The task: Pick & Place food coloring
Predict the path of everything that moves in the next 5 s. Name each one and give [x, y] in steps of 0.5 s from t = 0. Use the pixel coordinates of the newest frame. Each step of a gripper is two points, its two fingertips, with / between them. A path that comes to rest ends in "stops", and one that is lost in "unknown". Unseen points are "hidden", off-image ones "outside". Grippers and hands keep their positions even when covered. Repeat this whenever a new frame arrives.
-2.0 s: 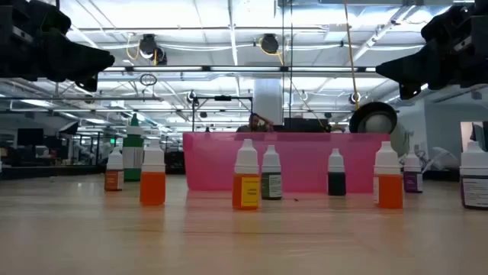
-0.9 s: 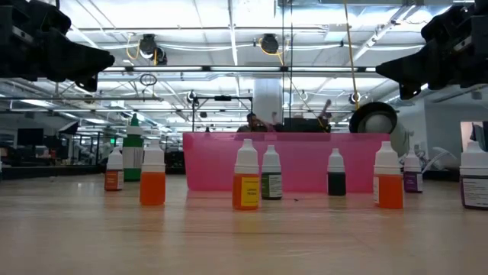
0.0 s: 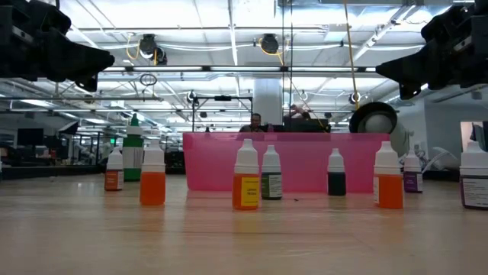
robot's right gripper: [379, 67]/[379, 67] [383, 47]/[383, 47] [377, 55]/[377, 55] [393, 3]/[392, 4] [441, 44]/[441, 44] outside outside outside outside outside outside

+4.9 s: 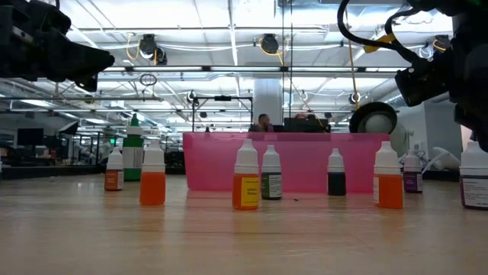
dark blue food coloring bottle: hidden hidden hidden [281, 18] [287, 96] hidden hidden hidden hidden hidden hidden
robot's right gripper: outside outside [467, 131]/[464, 133] [304, 14]/[303, 17] [287, 89]/[287, 90] [307, 145]/[307, 144] [320, 158]/[319, 158] [315, 133]/[317, 134] [399, 105]/[401, 107] [405, 119]/[402, 123] [403, 133]/[398, 137]

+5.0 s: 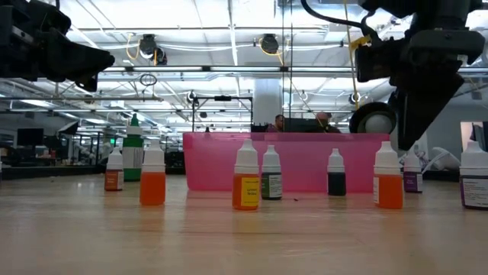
purple food coloring bottle: [413, 172] [413, 172] [413, 172] [379, 123] [346, 74] [313, 25] hidden hidden hidden hidden hidden
robot's right gripper: [403, 133]/[398, 137] [409, 156]/[403, 157] [409, 161]/[404, 162] [407, 161]/[404, 161] [416, 128]/[415, 129] [316, 21]/[315, 24] [324, 116]/[322, 117] [338, 157]/[336, 157] [339, 159]/[335, 159] [336, 78]/[333, 84] outside

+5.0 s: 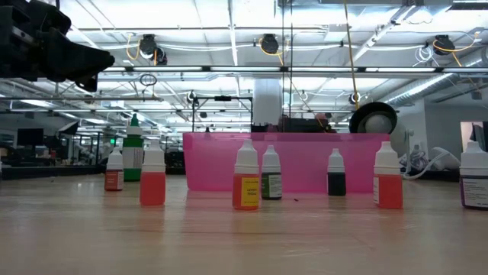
dark purple bottle with white label: [475, 176] [475, 176] [475, 176] [475, 176] [474, 176] [473, 176] [472, 176] [472, 176] [473, 176] [449, 122] [361, 123]
robot's right gripper: outside outside outside outside/[478, 108] outside/[460, 161] outside/[473, 188] [470, 166]/[448, 165] [470, 175]/[448, 173] [471, 175]/[459, 174] [444, 114]/[437, 118] [283, 15]/[282, 19]

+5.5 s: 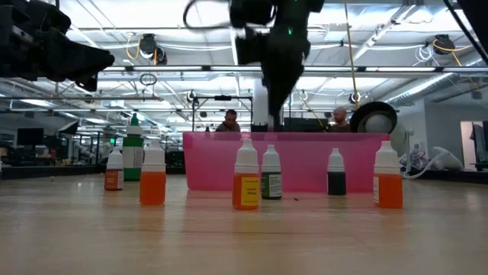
robot's left gripper: [116, 59]/[112, 56] [116, 59]/[112, 56] [116, 59]/[112, 56] [116, 59]/[112, 56] [116, 59]/[112, 56] [116, 59]/[112, 56] [116, 53]/[112, 50] [116, 49]/[112, 45] [118, 49]/[114, 45] [128, 43]/[125, 37] [136, 78]/[142, 69]
robot's right gripper: [278, 113]/[277, 114] [296, 159]/[295, 158] [294, 160]/[292, 159] [300, 69]/[301, 74] outside outside outside [380, 34]/[375, 39] [374, 64]/[370, 68] stops

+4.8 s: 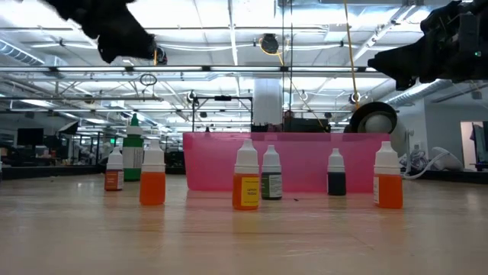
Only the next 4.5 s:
robot's left gripper: [157, 60]/[157, 47] [134, 96]/[144, 90] [133, 125]/[143, 124] [132, 146]/[139, 146] [132, 145]/[138, 147] [123, 143]/[132, 147] [123, 152]/[133, 156] [126, 146]/[134, 148] [124, 147]/[133, 149] [123, 154]/[131, 156]

